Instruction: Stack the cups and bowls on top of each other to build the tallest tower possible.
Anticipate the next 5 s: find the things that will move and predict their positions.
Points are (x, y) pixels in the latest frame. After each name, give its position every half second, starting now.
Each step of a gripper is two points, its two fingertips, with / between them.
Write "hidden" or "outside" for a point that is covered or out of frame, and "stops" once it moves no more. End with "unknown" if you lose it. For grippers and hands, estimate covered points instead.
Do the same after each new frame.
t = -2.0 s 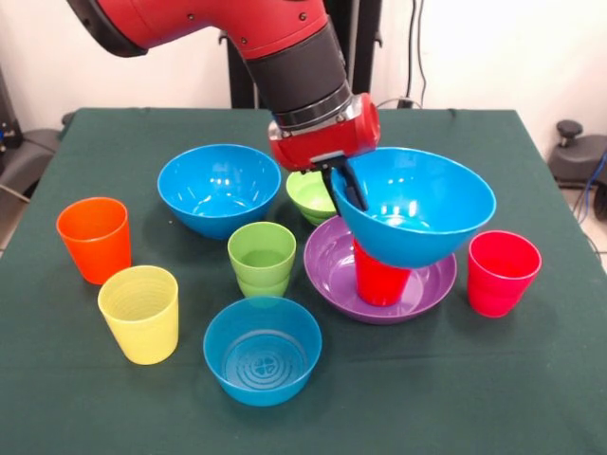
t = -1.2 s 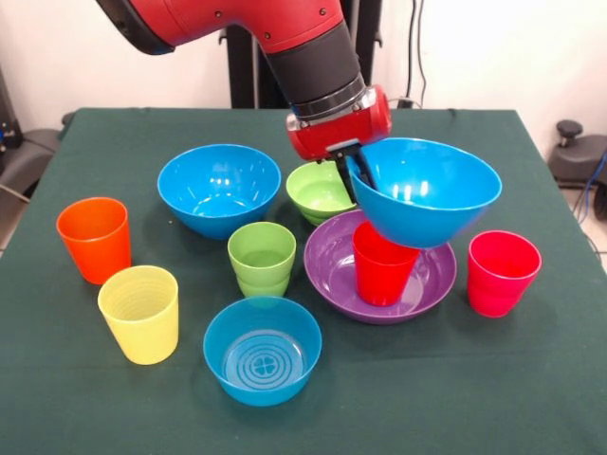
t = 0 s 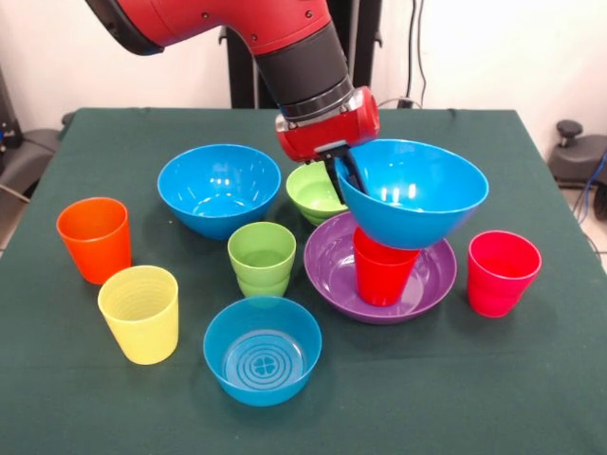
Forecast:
large blue bowl: (412, 192) (414, 192) (408, 193) (399, 193) (413, 195) (411, 197) (412, 197) (407, 196) (401, 192) (361, 184) (318, 200)
red cup: (384, 262) (384, 262) (384, 262) (389, 262) (392, 261) (393, 262) (393, 263) (391, 262) (391, 259) (392, 238) (379, 243)
green cup: (262, 262) (262, 262) (262, 262) (262, 262) (262, 262) (262, 262) (262, 262) (262, 262) (262, 262) (262, 262) (249, 267)
gripper: (359, 201)/(359, 201) (364, 201)/(364, 201) (360, 201)/(360, 201) (348, 204)/(348, 204) (357, 210)/(357, 210) (358, 214)/(358, 214) (357, 216)/(357, 216) (361, 214)/(355, 215) (361, 214)/(327, 219) (342, 201)/(308, 205) (323, 159)/(287, 161)

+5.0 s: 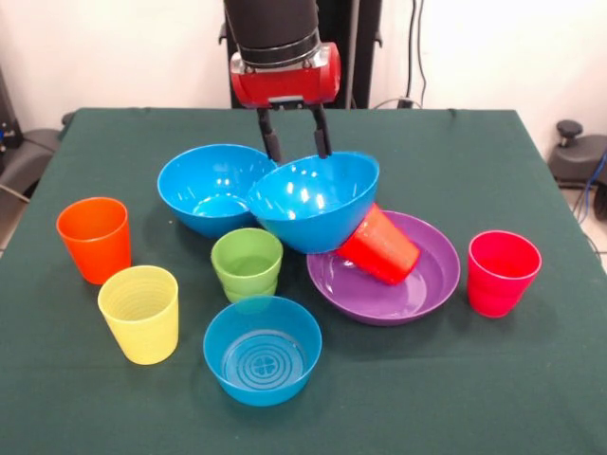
large blue bowl: (314, 202) (310, 202) (315, 200) (324, 196) (325, 194) (341, 169) (338, 172) (335, 172) (336, 172) (328, 172) (327, 173)
red cup: (377, 245) (372, 251) (375, 251) (382, 251) (384, 250) (390, 242) (390, 227) (385, 224) (368, 258) (373, 266) (374, 267)
shallow purple bowl: (383, 267) (383, 267) (383, 267) (383, 267) (384, 266) (395, 263) (378, 254) (376, 252) (388, 269) stops
gripper: (321, 157)/(285, 159) (328, 158)/(292, 160) (378, 168)/(342, 171) (420, 171)/(385, 175) (413, 192)/(380, 194) (404, 209)/(371, 210) (404, 215)/(372, 215) (403, 218)/(371, 218) (401, 202)/(368, 201) (428, 161)/(392, 159) (460, 165)/(422, 164)

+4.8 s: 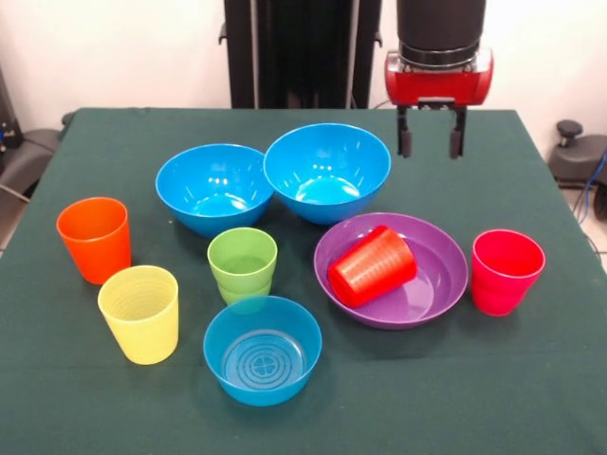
gripper: (447, 157)/(410, 155) (461, 174)/(422, 172) (432, 187)/(395, 185) (418, 203)/(381, 199) (433, 229)/(394, 225) (409, 231)/(371, 228) (363, 255)/(327, 250) (364, 269)/(327, 264) (364, 268)/(327, 264) (363, 257)/(327, 252) (409, 210)/(378, 206)

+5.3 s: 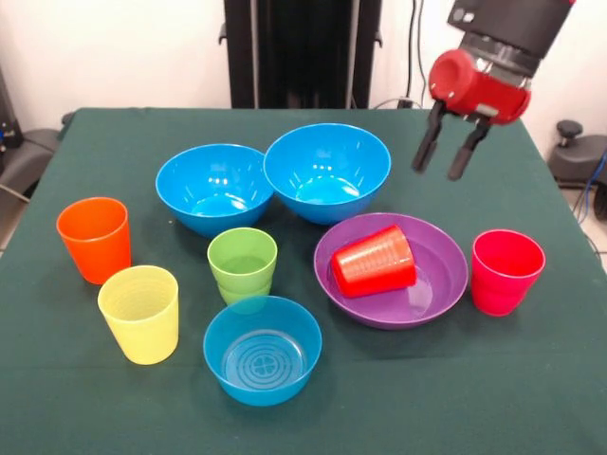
gripper: (448, 177)/(423, 170) (425, 146)/(411, 134) (432, 125)/(433, 103) (433, 155)/(431, 135) (411, 183)/(406, 167) (418, 199)/(408, 183) (424, 216)/(410, 200) (431, 229)/(415, 213) (410, 233)/(392, 216) (380, 233)/(359, 216) (388, 232)/(367, 214)

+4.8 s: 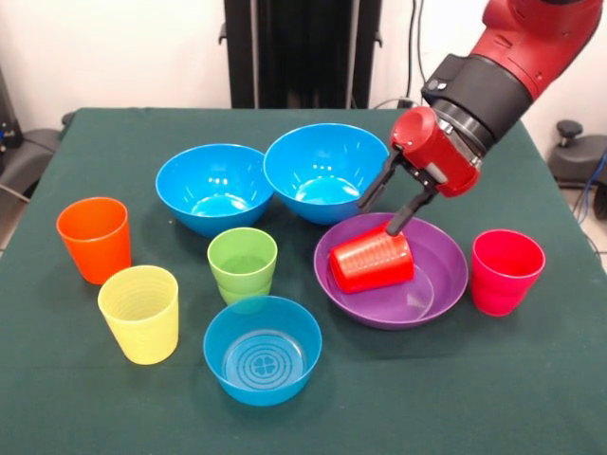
gripper: (383, 231)/(362, 213) (392, 233)/(371, 215) (405, 233)/(385, 215) (423, 230)/(405, 213) (417, 233)/(403, 216) (406, 241)/(393, 225) (395, 238)/(383, 221) (390, 235)/(376, 218) (382, 237)/(366, 218) (378, 233)/(369, 223) (373, 228)/(373, 228)

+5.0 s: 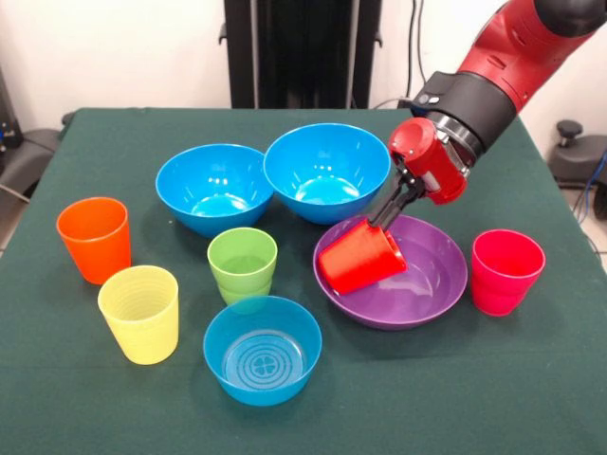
large blue bowl: (327, 173) (327, 173) (327, 173) (327, 176) (328, 181) (328, 183) (328, 185) (328, 191) (327, 224) (326, 231) (326, 231)
red cup: (361, 258) (362, 260) (353, 259) (355, 259) (374, 261) (424, 238) (431, 229) (436, 253) (442, 279) (445, 291) (450, 294)
shallow purple bowl: (390, 271) (389, 271) (381, 272) (378, 278) (389, 286) (394, 287) (397, 288) (410, 290) (458, 303) (473, 311) (473, 317)
pink cup: (506, 271) (506, 271) (506, 271) (506, 271) (506, 271) (506, 271) (506, 271) (512, 267) (525, 250) stops
gripper: (373, 228)/(373, 228) (366, 229)/(366, 229) (344, 232)/(344, 232) (322, 241)/(322, 241) (354, 237)/(354, 237) (410, 206)/(410, 206) (411, 187)/(411, 187) (410, 211)/(410, 211) (409, 255)/(409, 255) (402, 279)/(402, 279) (429, 248)/(429, 248)

